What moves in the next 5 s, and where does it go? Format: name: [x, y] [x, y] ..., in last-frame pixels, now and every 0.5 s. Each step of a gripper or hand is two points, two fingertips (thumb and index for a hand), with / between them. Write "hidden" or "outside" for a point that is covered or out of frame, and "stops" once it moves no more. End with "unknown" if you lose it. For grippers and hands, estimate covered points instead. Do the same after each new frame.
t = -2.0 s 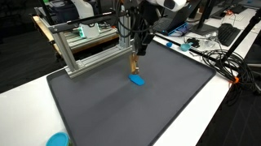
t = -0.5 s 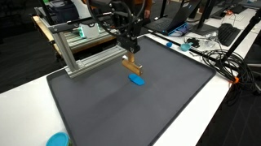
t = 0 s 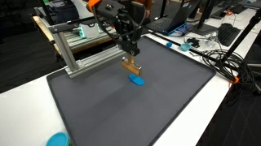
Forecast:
wooden roller: [131, 65] [133, 71] [133, 71] [134, 71] [135, 73] stops
gripper: [132, 48]/[125, 44] [135, 55]/[129, 52] [136, 56]/[130, 52] [138, 56]/[131, 52] [141, 58]/[134, 54] [140, 61]/[133, 56] [138, 62]/[132, 57] stops

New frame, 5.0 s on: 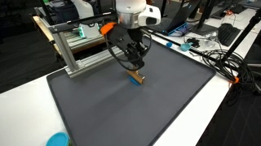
wooden roller: [135, 74] [136, 73] [137, 73] [137, 73] [138, 72] [141, 69] [146, 65] [147, 62] [139, 58] [132, 39] [132, 25]
gripper: [137, 62]/[131, 57] [138, 62]/[132, 57] [138, 61]/[132, 57] [139, 61]/[132, 56] [140, 60]/[133, 56] [141, 59]/[134, 55] [147, 56]/[140, 52] [152, 39]/[143, 37] [139, 46]/[133, 42] [132, 14]/[127, 10] outside

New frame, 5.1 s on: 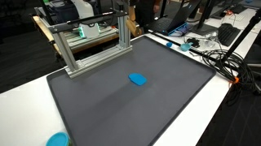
wooden roller: [132, 24] [132, 24] [133, 25] [133, 26] [129, 30] [122, 33] [116, 31] [115, 31] stops
human hand: [154, 11]/[156, 13] [156, 7]/[157, 10] outside outside outside [152, 1]/[154, 2] [158, 10]/[160, 11] [158, 11]/[160, 13] stops
gripper: outside outside outside outside [127, 7]/[130, 3] [115, 11]/[122, 9] [108, 5]/[115, 4] [109, 9]/[116, 7] [109, 11]/[115, 9] [107, 9]/[114, 7] [106, 8]/[113, 5]

